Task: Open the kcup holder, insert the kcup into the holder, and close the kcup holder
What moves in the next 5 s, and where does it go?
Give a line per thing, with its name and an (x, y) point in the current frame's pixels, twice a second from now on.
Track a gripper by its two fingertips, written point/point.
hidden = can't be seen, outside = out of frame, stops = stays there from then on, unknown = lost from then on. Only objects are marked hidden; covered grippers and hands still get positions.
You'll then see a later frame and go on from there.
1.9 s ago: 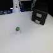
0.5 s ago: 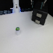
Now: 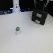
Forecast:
black K-cup holder drawer with silver handle: (40, 14) (40, 14) (40, 14) (40, 14) (40, 14) (40, 14) (40, 15) (39, 16) (39, 17) (39, 19) (38, 20)
robot gripper with teal finger pads: (36, 8)/(43, 9) (36, 9)/(44, 12) (37, 12)/(44, 14) (36, 15)/(43, 17) (36, 16)/(42, 18) (36, 16)/(42, 18) (36, 17)/(42, 19) (35, 19)/(41, 21) (34, 22)/(41, 24) (34, 24)/(40, 26) (33, 25)/(39, 29)

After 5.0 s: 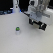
robot gripper with teal finger pads: (33, 25)/(39, 29) (33, 25)/(40, 29) (31, 22)/(39, 28) (30, 20)/(36, 28) (27, 20)/(30, 29) (24, 21)/(26, 31) (21, 23)/(22, 33) (18, 25)/(18, 35) (18, 26)/(17, 36) (18, 26)/(17, 36) (18, 26)/(18, 35)

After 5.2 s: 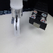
white K-cup with green lid: hidden hidden hidden hidden (22, 22) (27, 14) (32, 10) (36, 9) (38, 10) (38, 11) (38, 12)
robot gripper with teal finger pads: (18, 26)/(18, 35) (18, 28)/(18, 35) (18, 30)/(18, 34) (19, 27)/(19, 31) (22, 20)/(23, 25) (27, 13)/(29, 17) (32, 9)/(35, 13) (35, 8)/(39, 11) (36, 9)/(40, 11) (37, 10)/(41, 12) (37, 11)/(41, 13)

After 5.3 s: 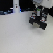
white K-cup with green lid: (38, 12) (39, 12) (39, 13) (39, 13) (39, 14) (39, 14) (40, 13) (39, 15) (39, 16) (38, 17) (38, 17)
robot gripper with teal finger pads: (37, 11)/(41, 13) (38, 11)/(42, 13) (38, 12)/(42, 14) (38, 12)/(42, 14) (38, 13)/(42, 15) (38, 13)/(42, 15) (38, 12)/(42, 14) (37, 14)/(42, 16) (37, 15)/(42, 17) (37, 14)/(44, 17) (37, 11)/(45, 13)

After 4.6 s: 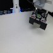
black K-cup holder drawer with silver handle: (38, 20) (38, 20) (38, 20) (38, 20) (38, 20) (38, 19) (38, 19) (39, 19) (39, 18) (39, 16) (40, 15)
robot gripper with teal finger pads: (37, 14)/(45, 17) (37, 10)/(45, 13) (35, 11)/(44, 13) (33, 15)/(42, 19) (33, 22)/(42, 27) (33, 24)/(42, 28) (34, 25)/(43, 27) (35, 26)/(43, 27) (36, 24)/(44, 25) (39, 22)/(46, 22) (41, 20)/(48, 19)

